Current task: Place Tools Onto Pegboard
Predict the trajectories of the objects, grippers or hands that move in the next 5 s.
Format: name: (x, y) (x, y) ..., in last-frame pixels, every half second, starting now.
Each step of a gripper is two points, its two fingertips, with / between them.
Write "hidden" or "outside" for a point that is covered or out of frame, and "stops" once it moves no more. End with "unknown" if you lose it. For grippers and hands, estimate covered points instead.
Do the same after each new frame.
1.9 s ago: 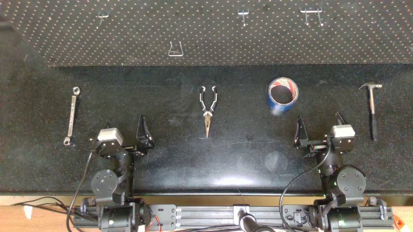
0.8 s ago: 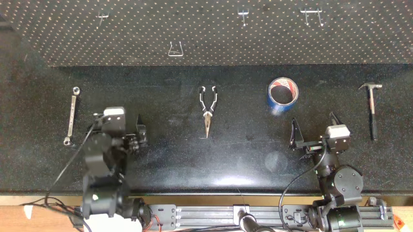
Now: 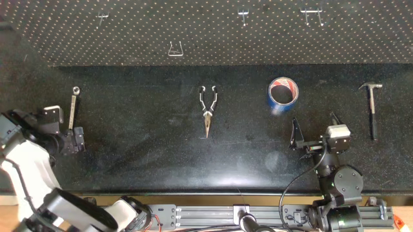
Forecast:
silver ring wrench: (72, 116) (72, 116) (72, 116) (71, 115) (68, 98) (83, 85) (99, 70) (101, 55) (105, 53) (114, 39) (114, 39)
robot's left gripper: (52, 143)/(84, 137) (54, 123)/(83, 121) (59, 114)/(87, 112) (74, 111)/(75, 111) (60, 98)/(60, 98) (90, 75)/(90, 75) (115, 63)/(115, 63) (102, 53)/(102, 53) (103, 55)/(110, 55) (106, 86)/(142, 89) (187, 99)/(216, 101)

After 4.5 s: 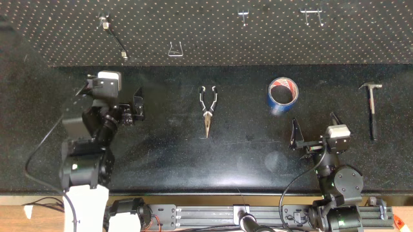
black and white needle-nose pliers: (208, 110) (208, 110) (208, 110) (208, 110) (205, 107) (190, 90) (171, 60) (162, 43) (168, 45) (173, 47) (174, 47)
robot's left gripper: (106, 86)/(142, 89) (187, 99)/(216, 101) (191, 106)/(220, 104) (200, 101)/(218, 102) (202, 101)/(217, 102) (172, 71)/(189, 68) (157, 39)/(175, 40) (158, 21)/(176, 22) (158, 28)/(186, 30) (125, 47)/(161, 49) (106, 104)/(142, 104)

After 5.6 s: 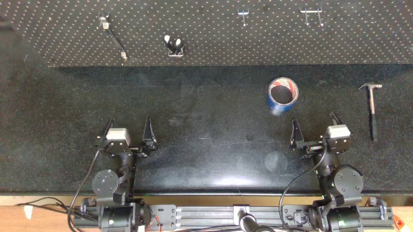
blue tape roll: (283, 95) (283, 95) (283, 95) (275, 68) (265, 39) (256, 34) (247, 29) (243, 26) stops
small claw hammer with black grip: (372, 110) (372, 110) (372, 110) (372, 110) (372, 110) (372, 110) (372, 110) (372, 110) (372, 110) (367, 102) (342, 63)
robot's right gripper: (295, 115)/(329, 111) (290, 114)/(323, 110) (257, 87)/(287, 84) (267, 95)/(268, 95) (239, 36)/(241, 35) (212, 31)/(237, 21) (314, 92)/(350, 95) (361, 129)/(395, 135) (364, 125)/(397, 126) (366, 124)/(373, 124) (382, 74)/(383, 74)

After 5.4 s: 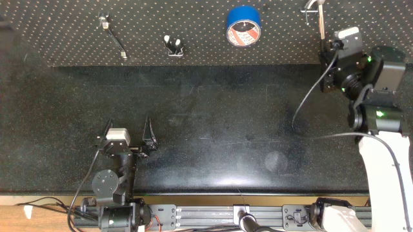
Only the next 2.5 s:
small claw hammer with black grip: (321, 32) (314, 31) (310, 30) stops
robot's right gripper: (321, 50)/(322, 50) (299, 69)/(331, 62) (300, 102)/(334, 97) (295, 116)/(327, 113) (301, 114)/(335, 111) (301, 114)/(335, 111)

